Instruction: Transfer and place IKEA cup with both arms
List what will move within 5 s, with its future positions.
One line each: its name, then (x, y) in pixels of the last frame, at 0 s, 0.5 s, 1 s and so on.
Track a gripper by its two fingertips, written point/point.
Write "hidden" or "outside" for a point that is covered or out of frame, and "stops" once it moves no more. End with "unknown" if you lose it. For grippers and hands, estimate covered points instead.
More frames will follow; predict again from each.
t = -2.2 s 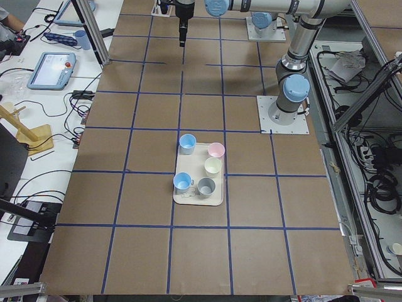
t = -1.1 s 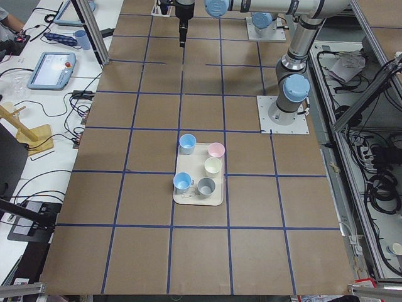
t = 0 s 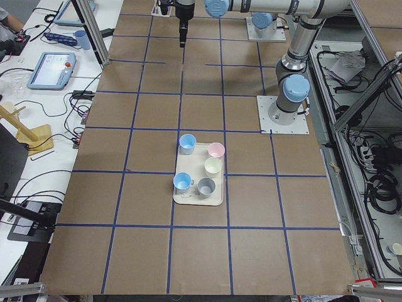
robot's left gripper: (183, 48)/(183, 35) (183, 48)/(183, 35) (182, 48)/(183, 35) (182, 48)/(183, 35) (182, 48)/(183, 35) (182, 48)/(183, 35) (183, 48)/(183, 35) (183, 48)/(183, 35) (185, 41)/(184, 25) (188, 29)/(186, 9) (188, 17)/outside

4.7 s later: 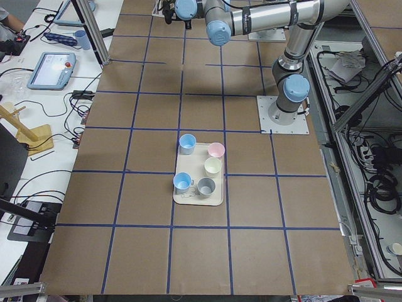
yellow cup: hidden hidden hidden hidden hidden hidden hidden hidden hidden (175, 22) (179, 45)
robot's left gripper: (188, 22)/(186, 1) (189, 16)/outside (190, 10)/outside (187, 4)/outside (184, 2)/outside outside outside outside (177, 1)/outside (176, 14)/(176, 13) (184, 35)/(184, 34)
robot's right gripper: outside outside outside outside outside outside/(192, 1) outside/(192, 1) outside/(192, 0) outside outside outside

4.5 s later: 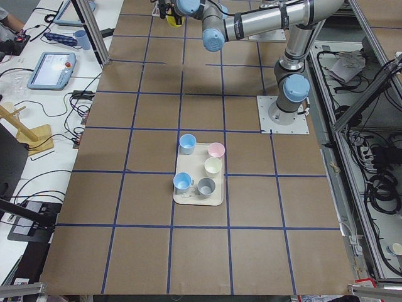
yellow cup: (175, 20) (179, 42) (183, 65) (182, 96) (180, 130) (180, 156) (185, 162) stops
robot's left gripper: (175, 13)/(175, 12) (183, 33)/(183, 32) (188, 61)/(189, 60) (188, 101)/(189, 100) (186, 135)/(187, 135) (186, 153)/(186, 152) (189, 159)/(192, 157) (185, 159)/(197, 150) (183, 130)/(195, 115) (187, 88)/(195, 74) (191, 59)/(195, 47)

